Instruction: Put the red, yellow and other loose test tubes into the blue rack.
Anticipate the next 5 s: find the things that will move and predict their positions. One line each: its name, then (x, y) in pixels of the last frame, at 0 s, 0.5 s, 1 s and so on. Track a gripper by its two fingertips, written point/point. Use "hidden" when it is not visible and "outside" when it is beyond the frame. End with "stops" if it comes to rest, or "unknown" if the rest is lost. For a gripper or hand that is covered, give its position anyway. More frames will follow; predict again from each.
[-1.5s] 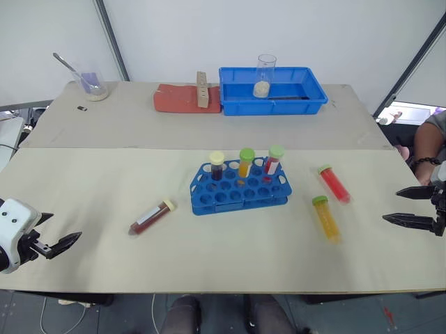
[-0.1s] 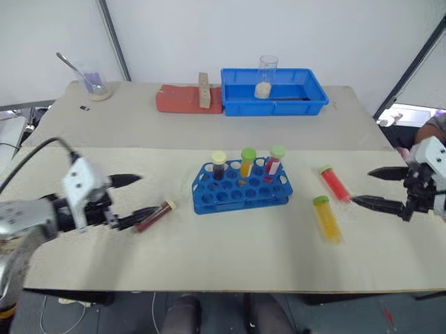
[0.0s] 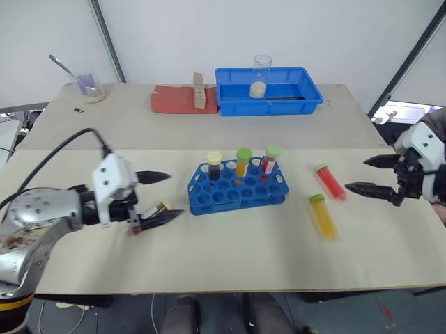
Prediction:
red test tube with green cap: (334, 184) (334, 184) (334, 184) (325, 175) (305, 170) (278, 172) (276, 171) (277, 171) (279, 183) stops
left gripper: (185, 210)/(171, 176) (203, 219)/(194, 182) (222, 227)/(217, 188) (217, 228)/(211, 188) (207, 222)/(200, 183) (212, 223)/(207, 184) (216, 221)/(210, 184) (220, 218)/(213, 180) (226, 220)/(218, 182) (217, 227)/(212, 187) (216, 237)/(213, 196)
right gripper: (344, 186)/(363, 162) (333, 185)/(348, 169) (322, 184)/(333, 177) (314, 177)/(327, 169) (293, 171)/(308, 162) (267, 173)/(282, 166) (266, 169)/(281, 164) (268, 167)/(284, 165) (263, 180)/(286, 175) (283, 205)/(310, 189) (299, 206)/(321, 193)

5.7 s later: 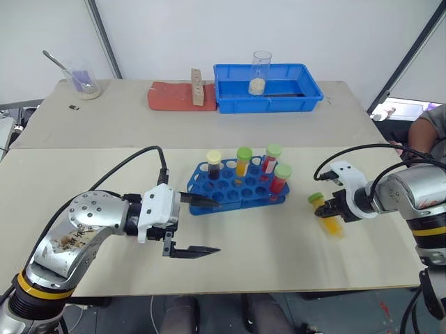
yellow test tube with green cap: (327, 216) (297, 198) (259, 176) (248, 169) (245, 171) (244, 178) (246, 183) (249, 185) (252, 188) stops
left gripper: (221, 250)/(221, 205) (214, 238)/(212, 195) (203, 222)/(199, 182) (203, 218)/(198, 179) (204, 219)/(200, 180) (205, 218)/(201, 179) (194, 217)/(188, 182) (175, 216)/(165, 189) (156, 215)/(141, 196) (159, 215)/(148, 200) (156, 215)/(149, 204)
right gripper: (314, 213)/(325, 202) (285, 195)/(298, 186) (247, 172)/(263, 164) (238, 165)/(254, 159) (235, 167)/(251, 162) (234, 174)/(251, 170) (233, 191)/(248, 179) (231, 214)/(242, 188) (229, 238)/(236, 198) (232, 245)/(239, 206) (238, 251)/(245, 212)

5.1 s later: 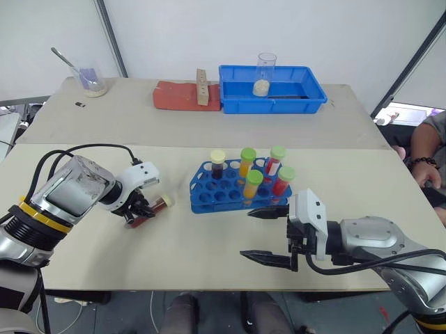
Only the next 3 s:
brown test tube with cream cap: (149, 212) (187, 189) (221, 174) (229, 179) (226, 183) (223, 187) (222, 189)
left gripper: (155, 215)/(149, 205) (195, 192)/(187, 181) (228, 177)/(220, 166) (233, 184)/(224, 172) (223, 195)/(213, 176) (213, 206)/(201, 180) (193, 211)/(180, 182)
right gripper: (240, 253)/(247, 214) (256, 242)/(268, 208) (264, 234)/(278, 201) (263, 232)/(277, 198) (269, 228)/(283, 196) (274, 225)/(290, 193) (287, 223)/(303, 191)

